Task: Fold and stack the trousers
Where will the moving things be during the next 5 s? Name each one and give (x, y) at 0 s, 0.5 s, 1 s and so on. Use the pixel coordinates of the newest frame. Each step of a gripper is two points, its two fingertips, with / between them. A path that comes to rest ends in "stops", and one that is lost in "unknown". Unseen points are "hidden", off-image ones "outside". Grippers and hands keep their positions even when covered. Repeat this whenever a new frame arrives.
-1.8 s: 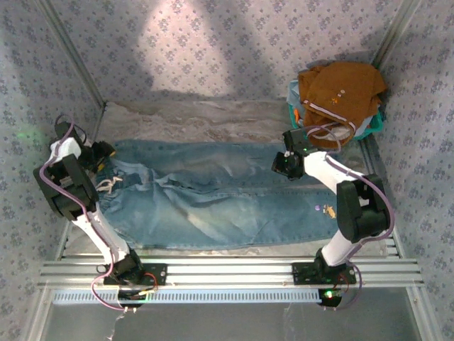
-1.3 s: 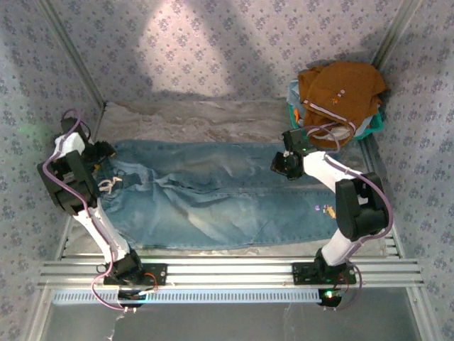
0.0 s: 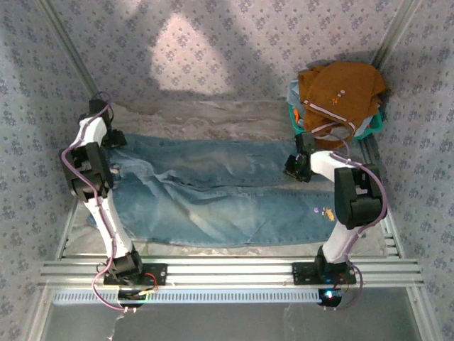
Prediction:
robot's left gripper: (101, 151)/(119, 145) (106, 173)/(126, 156) (121, 216)/(135, 195) (116, 230)/(121, 208) (118, 165)/(129, 145) (125, 150)/(136, 134) (113, 155)/(124, 136) (101, 206)/(112, 182) (98, 244)/(104, 221) (96, 236)/(100, 214) (99, 237)/(103, 219)
robot's right gripper: (288, 172)/(293, 175) (261, 156)/(264, 157) (235, 152)/(235, 152) (251, 151)/(251, 151) (244, 156)/(245, 157) (265, 188)/(267, 189) (277, 194)/(279, 194) (295, 204)/(296, 205) (288, 188)/(290, 189) (287, 189)/(290, 190) (285, 191)/(288, 192)

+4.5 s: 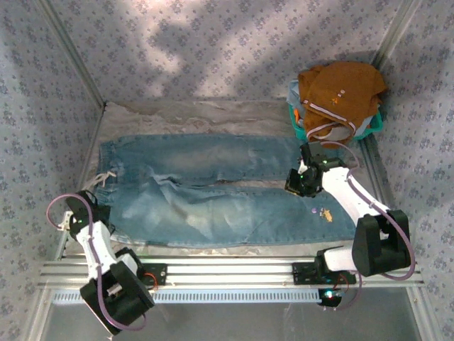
blue denim trousers: (216, 190) (216, 190) (216, 189) (217, 188) (218, 187) (219, 185) (216, 174) (213, 162) (211, 156) (208, 160) (202, 169)
robot's left gripper: (96, 235)/(100, 214) (99, 236)/(103, 219) (102, 224)/(102, 224) (103, 210)/(103, 210) (104, 205)/(104, 205) (103, 201)/(103, 201) (95, 166)/(95, 166) (103, 121)/(103, 121) (112, 120)/(115, 116) (118, 142)/(130, 128) (136, 166)/(144, 153)
robot's right gripper: (287, 189)/(290, 190) (285, 191)/(288, 192) (296, 189)/(305, 195) (315, 215)/(323, 228) (300, 236)/(307, 248) (303, 237)/(304, 237) (316, 183)/(316, 183) (303, 141)/(303, 141) (295, 132)/(302, 134) (270, 132)/(285, 133) (252, 162)/(252, 162)

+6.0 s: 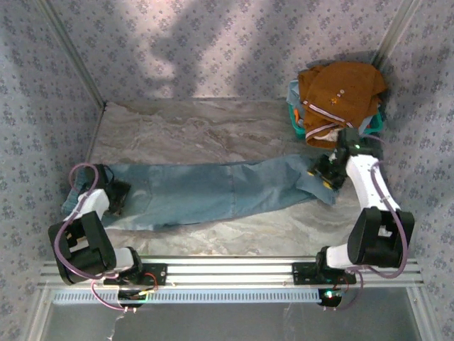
robot's left gripper: (120, 206)/(126, 190) (125, 202)/(131, 186) (124, 200)/(130, 185) (118, 201)/(123, 185) (116, 197)/(121, 181) (114, 194)/(119, 178) (114, 194)/(119, 178) (114, 194)/(119, 178) (114, 193)/(120, 177) (137, 172)/(148, 157) (134, 185)/(143, 171)
robot's right gripper: (310, 173)/(322, 182) (322, 195)/(329, 203) (337, 174)/(338, 174) (315, 181)/(326, 189) (316, 197)/(328, 207) (312, 180)/(321, 186) (317, 188)/(319, 189) (334, 167)/(335, 167) (336, 161)/(348, 168) (284, 178)/(295, 182) (304, 179)/(317, 186)

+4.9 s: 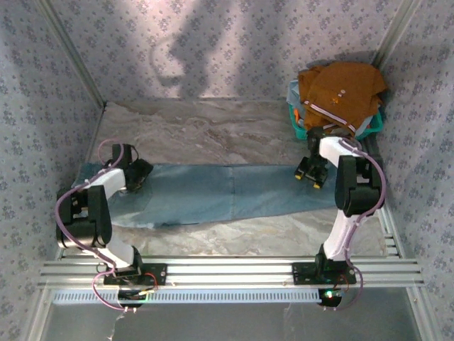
blue denim trousers: (195, 193) (195, 193) (191, 193) (187, 193) (183, 194) (176, 194) (168, 194) (162, 195) (162, 195) (162, 195) (178, 193)
robot's left gripper: (138, 184)/(147, 170) (134, 185)/(143, 169) (141, 183)/(153, 168) (142, 187)/(153, 172) (141, 186)/(152, 171) (137, 188)/(149, 172) (137, 198)/(148, 182) (132, 198)/(142, 181) (132, 198)/(142, 181) (133, 194)/(144, 178) (128, 187)/(140, 171)
robot's right gripper: (302, 178)/(315, 185) (322, 172)/(338, 185) (331, 191)/(342, 205) (330, 187)/(331, 187) (309, 174)/(310, 175) (231, 164)/(232, 164) (180, 182)/(181, 182) (165, 198)/(181, 197) (240, 172)/(256, 174) (242, 195)/(251, 198) (269, 188)/(270, 188)

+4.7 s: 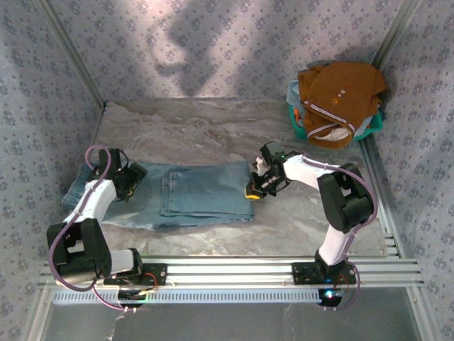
blue denim trousers: (162, 195) (196, 192) (198, 193) (221, 190) (245, 188) (222, 189) (209, 188) (207, 187) (207, 187) (205, 189) (202, 191)
robot's left gripper: (131, 191)/(142, 175) (127, 186)/(139, 170) (128, 187)/(139, 170) (127, 184)/(139, 168) (125, 186)/(137, 171) (148, 195)/(150, 193) (154, 195)/(155, 194) (136, 200)/(146, 188) (143, 169)/(155, 159) (170, 191)/(183, 184) (164, 197)/(178, 188)
robot's right gripper: (247, 196)/(247, 196) (281, 189)/(281, 189) (277, 192)/(294, 201) (280, 198)/(281, 198) (327, 176)/(328, 177) (260, 153)/(261, 154) (177, 180)/(178, 179) (162, 188)/(179, 186) (224, 170)/(224, 170) (243, 212)/(243, 212) (241, 212)/(241, 212)

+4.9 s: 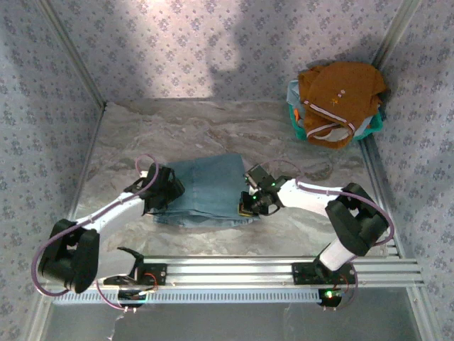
blue denim trousers: (203, 192) (200, 189) (198, 187) (188, 173) (176, 155) (173, 151) (163, 134) (154, 124) (148, 118) stops
robot's left gripper: (165, 198)/(178, 188) (162, 182)/(179, 176) (170, 211)/(181, 206) (143, 186)/(151, 178) (142, 173)/(154, 163) (173, 187)/(188, 184) (152, 169)/(165, 162) (142, 157)/(154, 148) (137, 154)/(148, 144) (149, 156)/(162, 145) (138, 153)/(164, 144)
robot's right gripper: (241, 212)/(241, 213) (237, 200)/(249, 201) (244, 212)/(256, 213) (216, 183)/(226, 185) (222, 160)/(233, 162) (245, 161)/(258, 164) (255, 175)/(269, 178) (268, 176)/(282, 180) (272, 175)/(285, 180) (276, 173)/(290, 178) (268, 151)/(293, 151)

